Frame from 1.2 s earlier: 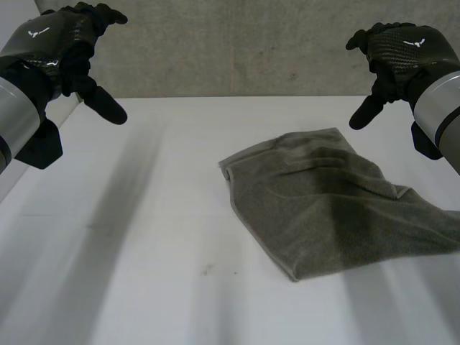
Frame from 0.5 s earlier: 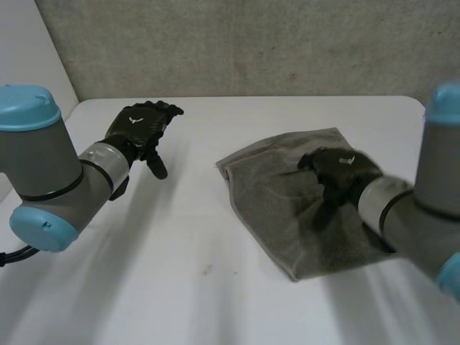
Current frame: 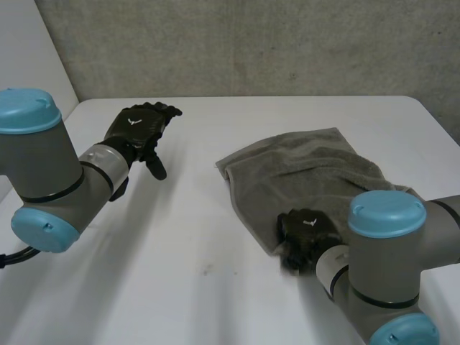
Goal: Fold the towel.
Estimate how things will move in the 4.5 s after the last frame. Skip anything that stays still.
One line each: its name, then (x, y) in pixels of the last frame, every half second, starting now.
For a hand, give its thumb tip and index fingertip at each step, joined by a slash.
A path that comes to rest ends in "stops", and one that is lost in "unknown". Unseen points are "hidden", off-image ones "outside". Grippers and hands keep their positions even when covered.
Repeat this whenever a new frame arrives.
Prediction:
gray towel: (325, 203) (313, 204) (302, 206) (284, 214) (253, 169) (226, 82) (234, 173) (212, 167) (203, 166) (223, 155)
left robot hand: (162, 177)/(180, 113) (159, 161)/(172, 116) (156, 145)/(164, 120) (147, 173)/(155, 156) (131, 173)/(142, 150) (125, 88)/(135, 65) (141, 186)/(155, 164) (135, 124)/(146, 106) (131, 103)/(142, 88) (123, 101)/(134, 86)
right robot hand: (286, 266)/(281, 241) (310, 235)/(304, 213) (333, 204)/(327, 185) (337, 203)/(326, 186) (325, 179)/(310, 159) (327, 105)/(316, 79) (306, 229)/(287, 193) (315, 254)/(302, 214) (291, 252)/(285, 209) (328, 160)/(325, 131)

